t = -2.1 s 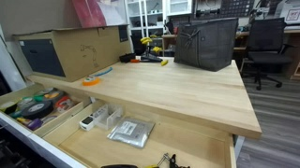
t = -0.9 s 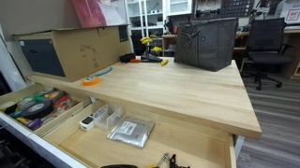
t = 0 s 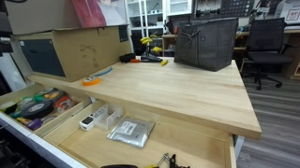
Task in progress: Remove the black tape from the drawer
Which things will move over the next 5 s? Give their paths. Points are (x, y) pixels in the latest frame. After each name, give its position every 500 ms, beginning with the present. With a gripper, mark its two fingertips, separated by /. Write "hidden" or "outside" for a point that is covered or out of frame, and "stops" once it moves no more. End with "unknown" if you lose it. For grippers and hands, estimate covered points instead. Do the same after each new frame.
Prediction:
gripper: (10, 52)/outside (31, 55)/(17, 57) (37, 61)/(20, 64) (45, 74)/(28, 78) (45, 83)/(28, 87) (41, 88)/(23, 92) (41, 87)/(23, 91) (47, 90)/(31, 94) (53, 99)/(38, 102) (50, 103)/(34, 105) (51, 103)/(36, 105)

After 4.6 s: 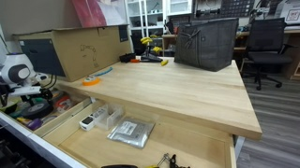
black tape roll: (37, 110) (37, 110) (37, 110) (38, 110) (38, 110) (37, 110) (33, 110) stops
gripper: (50, 103)/(34, 105) (51, 103)/(36, 105) (54, 104)/(40, 107) (56, 107)/(46, 109) (54, 107)/(46, 109) (53, 107)/(44, 109) (47, 105)/(38, 106) (46, 104)/(34, 106) (46, 105)/(30, 109) (48, 105)/(32, 109) (49, 106)/(40, 108)

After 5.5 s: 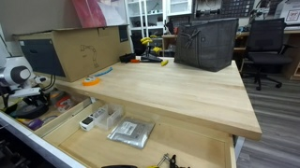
black tape roll: (32, 110) (33, 108) (30, 103) (25, 102) (19, 105) (16, 101) (16, 96) (16, 96) (15, 96) (13, 98) (16, 92)
gripper: (47, 107)/(40, 108) (47, 106)/(40, 107) (45, 100)/(38, 101) (43, 99)/(35, 100) (36, 102)/(28, 103) (33, 99)/(25, 99) (34, 94)/(26, 94) (33, 94)/(25, 94) (33, 95)/(26, 95) (31, 96)/(23, 96) (27, 91)/(18, 91)

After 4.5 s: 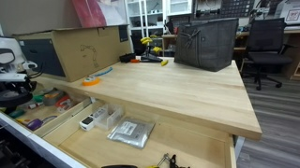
black tape roll: (13, 98) (16, 92) (20, 85) (30, 83) (41, 80) (52, 78) (60, 71) (66, 65) (70, 61) (75, 60) (76, 62)
gripper: (31, 96)/(23, 96) (27, 90)/(18, 91) (35, 82)/(27, 83) (47, 81)/(40, 81) (53, 80)/(46, 80) (64, 78)/(59, 77) (72, 71)/(67, 71) (74, 66)/(70, 64) (79, 64)/(76, 61) (84, 62)/(80, 59) (84, 65)/(81, 63)

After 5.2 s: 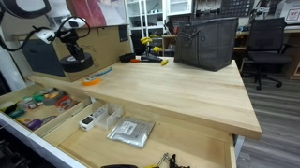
black tape roll: (76, 63) (81, 67) (97, 56) (105, 58) (112, 61) (113, 67) (114, 72) (111, 73) (108, 72) (106, 71) (104, 71)
gripper: (84, 65)/(81, 63) (86, 71)/(84, 69) (99, 60)/(98, 57) (109, 62)/(109, 59) (114, 64)/(113, 62) (115, 70)/(114, 68) (115, 75)/(115, 73) (113, 75)/(111, 74) (110, 73)/(108, 72) (109, 73)/(107, 71) (108, 73)/(106, 71)

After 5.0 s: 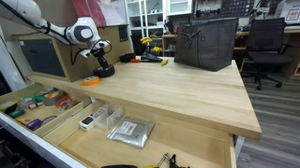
black tape roll: (104, 71) (110, 68) (113, 67) (110, 70) stops
gripper: (108, 73)/(106, 71) (114, 71)/(112, 69) (115, 69)/(114, 67) (110, 71)/(109, 70) (113, 65)/(111, 62) (108, 50)/(105, 48) (100, 42)/(96, 41) (99, 43)/(94, 42) (90, 47)/(84, 45) (71, 54)/(65, 52) (50, 63)/(45, 59)

